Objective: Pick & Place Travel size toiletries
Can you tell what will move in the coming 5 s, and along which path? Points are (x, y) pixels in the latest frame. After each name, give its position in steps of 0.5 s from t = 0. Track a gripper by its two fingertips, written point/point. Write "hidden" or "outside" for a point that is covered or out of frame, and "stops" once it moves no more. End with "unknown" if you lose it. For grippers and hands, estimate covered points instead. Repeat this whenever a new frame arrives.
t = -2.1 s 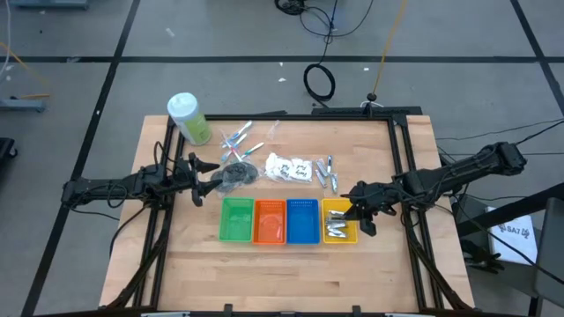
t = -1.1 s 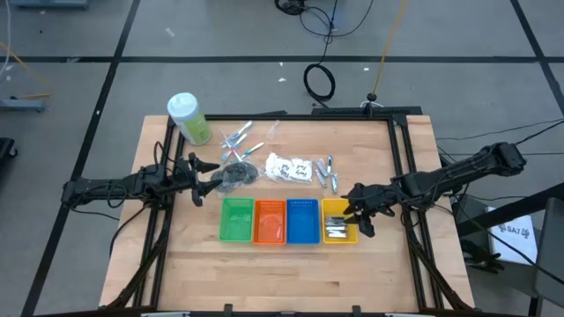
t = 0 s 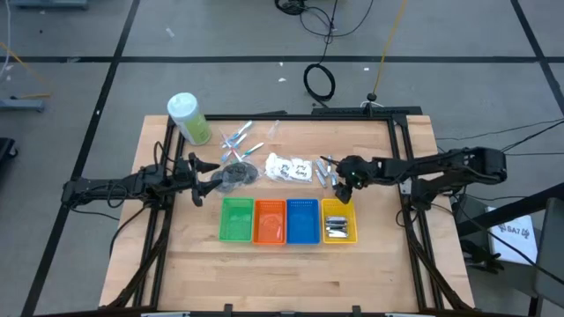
small silver toiletry tube: (334, 183) (339, 175) (351, 168) (352, 168) (352, 169) (352, 169) (351, 170) (348, 167) (340, 176) (335, 199) (337, 216)
robot's right gripper: (333, 186)/(338, 177) (341, 182)/(346, 174) (352, 170)/(358, 163) (353, 171)/(360, 165) (352, 173)/(360, 167) (355, 173)/(360, 168) (355, 171)/(357, 169) (351, 170)/(352, 168) (340, 173)/(341, 171) (336, 206)/(336, 204) (343, 219)/(343, 217)

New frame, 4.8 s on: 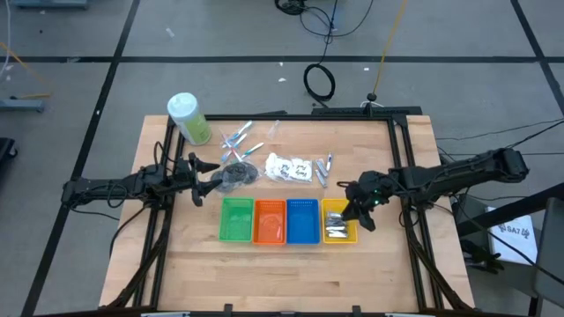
robot's right gripper: (342, 218)/(342, 216) (343, 220)/(342, 217) (340, 219)/(339, 213) (325, 179)/(327, 171) (327, 157)/(334, 150) (327, 160)/(333, 154) (339, 162)/(345, 155) (342, 163)/(348, 157) (349, 166)/(354, 160) (347, 166)/(350, 163) (348, 165)/(348, 164)

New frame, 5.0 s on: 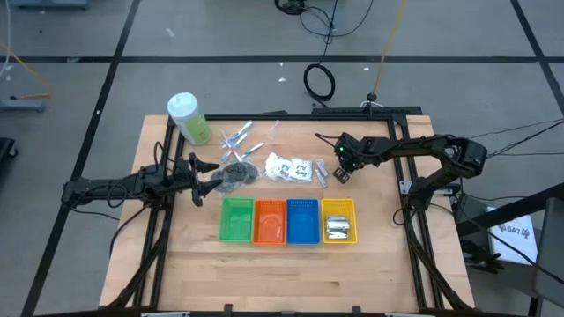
small silver toiletry tube: hidden hidden hidden hidden (336, 163) (332, 190) (339, 217) stops
robot's right gripper: (348, 165)/(348, 164) (346, 165)/(346, 164) (345, 164)/(346, 164) (345, 164)/(345, 164) (334, 164)/(334, 164) (332, 194)/(332, 194) (342, 219)/(342, 218) (341, 221)/(340, 217) (341, 222)/(340, 216) (339, 221)/(338, 215) (337, 219)/(336, 213)

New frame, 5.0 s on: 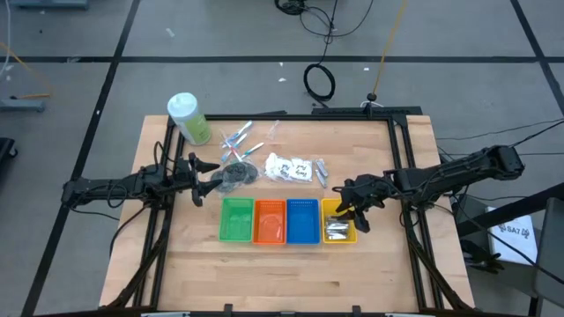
robot's right gripper: (337, 219)/(336, 213) (336, 219)/(335, 213) (337, 219)/(335, 213) (337, 219)/(335, 213) (337, 219)/(335, 213) (325, 196)/(326, 190) (324, 173)/(329, 163) (322, 172)/(328, 165) (324, 174)/(330, 166) (330, 170)/(336, 162) (328, 170)/(332, 162)

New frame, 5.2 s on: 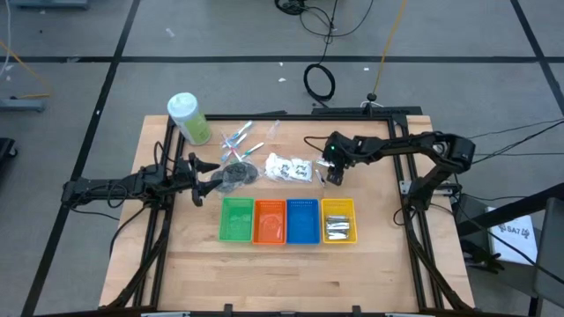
small silver toiletry tube: (325, 164) (326, 165) (326, 166) (329, 186) (333, 204) (335, 208) stops
robot's right gripper: (329, 169)/(333, 161) (329, 171)/(331, 167) (329, 167)/(329, 165) (331, 188)/(331, 186) (339, 210)/(339, 208) (340, 211)/(341, 208) (340, 213)/(340, 206) (321, 184)/(324, 175) (319, 180)/(322, 171) (330, 179)/(333, 170) (333, 178)/(336, 169)

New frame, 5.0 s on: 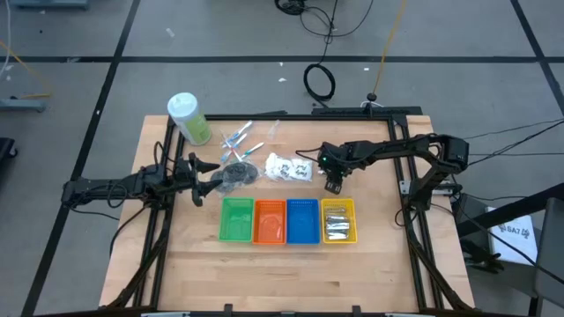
small silver toiletry tube: (325, 174) (326, 173) (327, 173) (328, 172) (329, 169) (330, 167) (333, 177) (335, 198) (337, 212) stops
robot's right gripper: (333, 178)/(336, 169) (334, 175)/(335, 173) (334, 175)/(335, 173) (334, 175)/(335, 173) (333, 171)/(334, 169) (334, 168)/(334, 166) (338, 181)/(338, 179) (340, 201)/(340, 199) (342, 215)/(342, 214) (341, 217)/(342, 212) (338, 213)/(338, 207)

